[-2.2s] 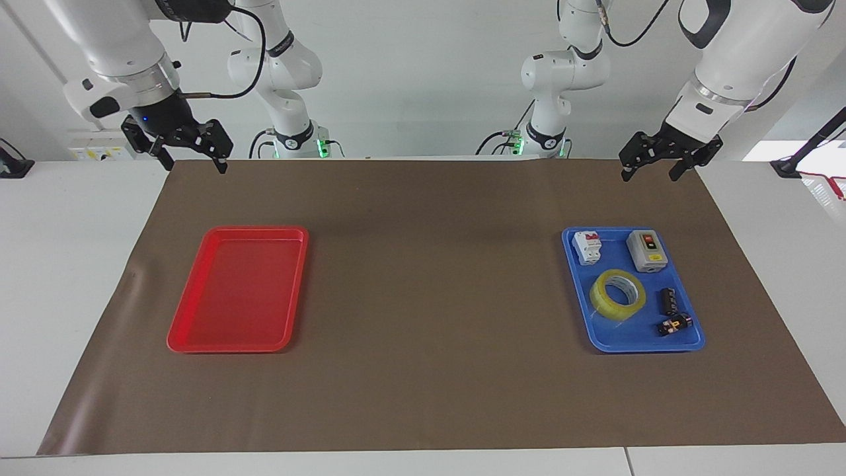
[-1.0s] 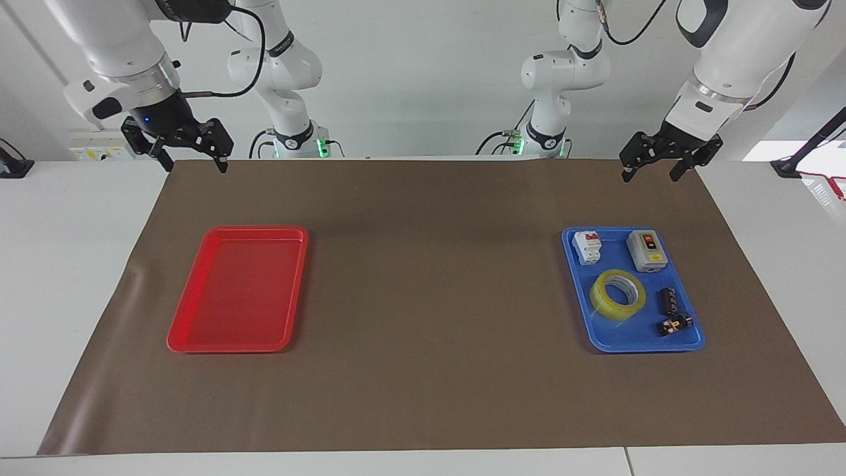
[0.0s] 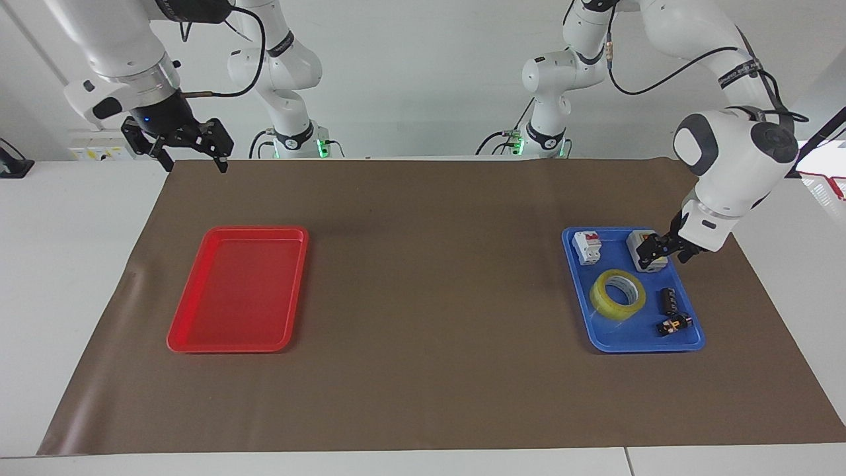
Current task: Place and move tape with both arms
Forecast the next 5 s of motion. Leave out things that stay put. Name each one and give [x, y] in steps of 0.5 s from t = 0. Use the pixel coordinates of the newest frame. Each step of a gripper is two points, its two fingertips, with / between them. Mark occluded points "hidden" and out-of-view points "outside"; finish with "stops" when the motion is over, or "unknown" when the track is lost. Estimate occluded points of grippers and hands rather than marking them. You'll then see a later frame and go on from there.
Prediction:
yellow tape roll: [617, 295] [617, 295] [617, 295] [617, 295] [621, 291] [590, 286] [497, 277] [420, 280] [407, 284] stops
robot's left gripper: [644, 266]/[681, 261] [632, 294]/[662, 287] [629, 294]/[653, 287] [626, 292]/[644, 287] [633, 292]/[640, 290] [624, 276]/[633, 274] [512, 271]/[521, 268] [427, 270]/[435, 267] [419, 279]/[426, 276] [417, 275]/[424, 272] [422, 279]/[452, 263]

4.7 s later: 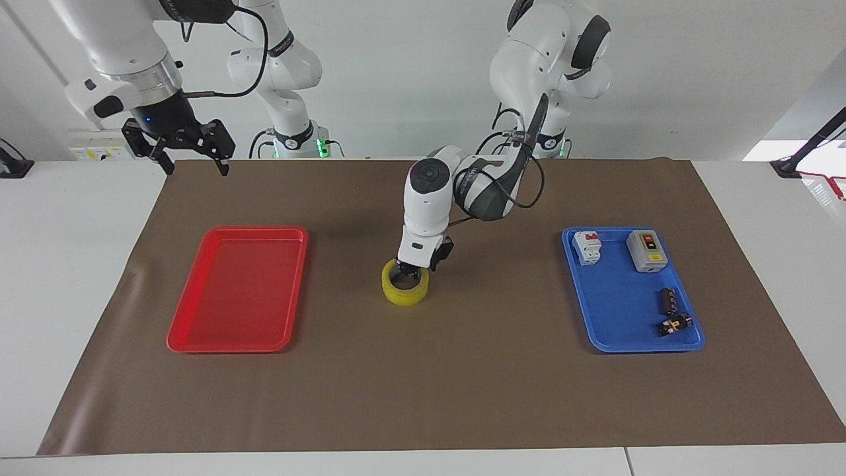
yellow tape roll: [404, 282] [406, 280] [406, 280] [406, 280] [406, 280] [401, 279] [361, 277] [249, 269] stops
robot's left gripper: [414, 276]/[429, 270] [448, 277]/[479, 258] [572, 234]/[609, 218] [638, 178]/[682, 172] [622, 171]/[665, 167] [621, 171]/[662, 168] [623, 166]/[665, 163] stops
robot's right gripper: [172, 171]/[223, 172] [186, 173]/[237, 172] [314, 218]/[357, 214] [352, 258]/[391, 252] [371, 284]/[406, 276] [380, 290]/[394, 287] [334, 284]/[343, 283] [221, 280]/[231, 279] [219, 287]/[228, 285] [224, 285]/[234, 283] [197, 271]/[240, 266]

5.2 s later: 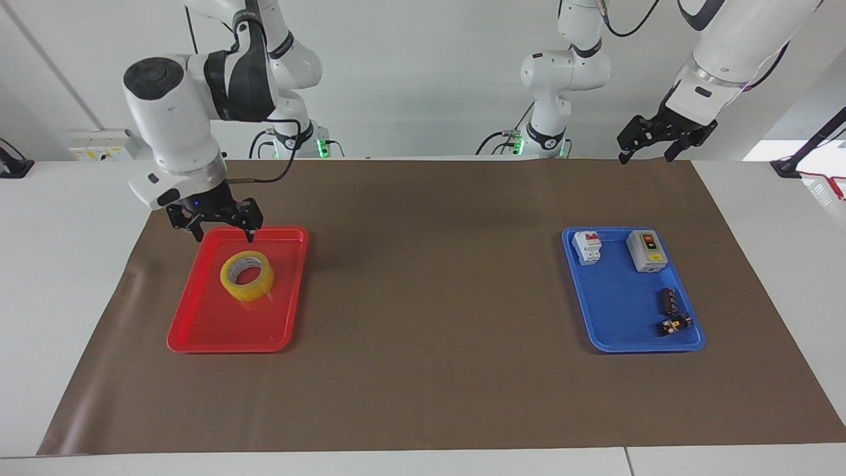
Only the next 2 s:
robot's right gripper: [202, 241]/[248, 241] [166, 159]/[218, 164] [177, 160]/[228, 164] [180, 156]/[230, 160] [180, 153]/[231, 156]

